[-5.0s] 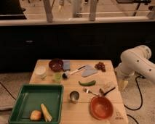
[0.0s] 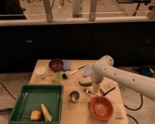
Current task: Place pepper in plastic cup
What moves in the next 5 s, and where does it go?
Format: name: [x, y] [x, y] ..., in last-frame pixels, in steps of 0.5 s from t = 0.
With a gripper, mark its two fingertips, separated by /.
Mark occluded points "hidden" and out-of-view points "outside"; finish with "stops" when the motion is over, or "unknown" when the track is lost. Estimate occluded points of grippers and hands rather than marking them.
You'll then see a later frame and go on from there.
robot's right gripper: [95, 93]/[90, 78] [92, 92]/[88, 77] [91, 92]/[86, 77] [90, 92]/[85, 77] [89, 91]/[85, 77] [89, 91]/[85, 77] [89, 91]/[86, 77] [89, 91]/[86, 77] [89, 89]/[87, 81] [88, 87]/[87, 84] [89, 85]/[88, 84]

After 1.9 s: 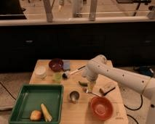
robot's right gripper: [89, 92]/[85, 77] [89, 91]/[85, 77] [89, 91]/[86, 77] [89, 91]/[86, 77] [89, 89]/[87, 80] [89, 88]/[87, 83] [89, 85]/[88, 84] [89, 85]/[89, 84] [89, 87]/[87, 83] [89, 86]/[86, 82] [87, 84]/[86, 83]

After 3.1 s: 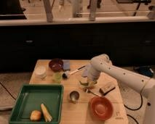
green chili pepper: [88, 84] [87, 83] [87, 83] [86, 82] [86, 81] [85, 81] [84, 80] [84, 79] [83, 79] [83, 78] [82, 78]
robot's right gripper: [89, 85]/[88, 84] [89, 86]/[88, 83] [89, 87]/[87, 83] [89, 86]/[86, 82] [87, 84]/[86, 82] [87, 82]/[86, 81] [87, 82]/[85, 79] [86, 81]/[84, 79] [87, 83]/[83, 77] [87, 82]/[82, 76] [84, 80]/[82, 77]

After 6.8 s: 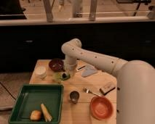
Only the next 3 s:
green chili pepper: [67, 77] [60, 77] [56, 78] [53, 78] [53, 78] stops
robot's right gripper: [70, 77]/[68, 76] [63, 78]/[61, 77] [59, 77]/[58, 77] [56, 77]/[55, 77] [57, 78]/[54, 77] [61, 79]/[50, 75] [63, 79]/[48, 75]

